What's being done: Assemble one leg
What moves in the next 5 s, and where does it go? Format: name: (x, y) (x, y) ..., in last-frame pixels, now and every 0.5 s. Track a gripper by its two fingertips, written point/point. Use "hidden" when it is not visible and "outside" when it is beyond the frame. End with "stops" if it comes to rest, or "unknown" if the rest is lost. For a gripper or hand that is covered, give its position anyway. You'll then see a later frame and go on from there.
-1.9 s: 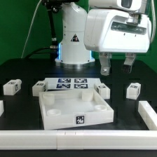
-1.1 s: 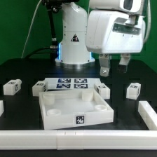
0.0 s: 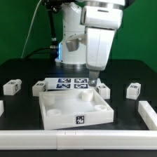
white square tabletop: (75, 109) (75, 109) (75, 109) (75, 109) (75, 109) (76, 110) (77, 111) (79, 112) (91, 114) (104, 116) (114, 118)
gripper: (93, 85)/(93, 78) (82, 88)/(75, 79) (82, 88)/(75, 80) (75, 95)/(69, 84) (69, 104)/(64, 92) (66, 101)/(64, 95) (65, 98)/(65, 97) (65, 98)/(65, 97) (79, 100)/(78, 99) (96, 103)/(95, 102) (103, 106)/(103, 105)

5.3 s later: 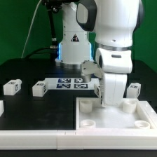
gripper: (105, 106)/(104, 104) (105, 107)/(104, 103) (106, 111)/(103, 100) (106, 111)/(102, 99) (104, 89)/(104, 80) (102, 88)/(107, 80) (99, 86)/(116, 82) (102, 84)/(124, 83) (108, 83)/(130, 85) (117, 81)/(138, 85) (114, 81)/(136, 85)

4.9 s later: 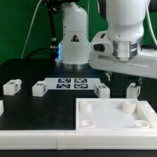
white table leg with tags: (134, 91) (134, 91) (134, 91) (134, 91) (132, 91) (131, 91) (130, 85) (129, 74) (133, 76) (136, 77) (140, 77)
gripper: (114, 81)/(136, 85) (116, 80)/(138, 84) (121, 82)/(143, 87) (122, 86)/(144, 90) (125, 87)/(142, 90) (129, 88)/(138, 89) (126, 80)/(135, 82) (125, 71)/(135, 73) (130, 73)/(141, 74) (131, 73)/(142, 73) (136, 73)/(147, 73)

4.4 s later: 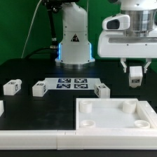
white table leg with tags: (136, 77) (139, 77) (143, 78) (146, 78) (145, 80) (142, 84) (142, 92) (143, 97) (144, 102) (145, 106) (145, 108)
gripper: (130, 73)/(141, 73) (136, 74)/(147, 73) (134, 71)/(145, 70) (139, 74)/(150, 73) (140, 75)/(151, 74) (133, 80)/(146, 79) (132, 87)/(145, 86) (134, 91)/(146, 90) (134, 96)/(147, 95) (135, 102)/(148, 100) (135, 103)/(148, 101)

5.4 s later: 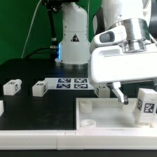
gripper: (130, 104)/(153, 101) (127, 104)/(156, 101) (131, 94)/outside (132, 96)/outside (135, 95)/outside (134, 99)/outside (135, 100)/outside (140, 99)/(154, 97) (139, 98)/(154, 98) (140, 97)/(154, 100) (136, 96)/outside

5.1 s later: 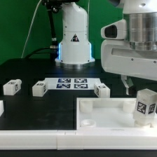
gripper: (136, 96)/outside (133, 99)/outside (135, 102)/outside (143, 101)/(154, 98) (139, 100)/(152, 98) (138, 100)/(153, 101) (139, 98)/(152, 102) (138, 98)/(154, 103) (136, 98)/outside (134, 101)/outside (133, 102)/outside

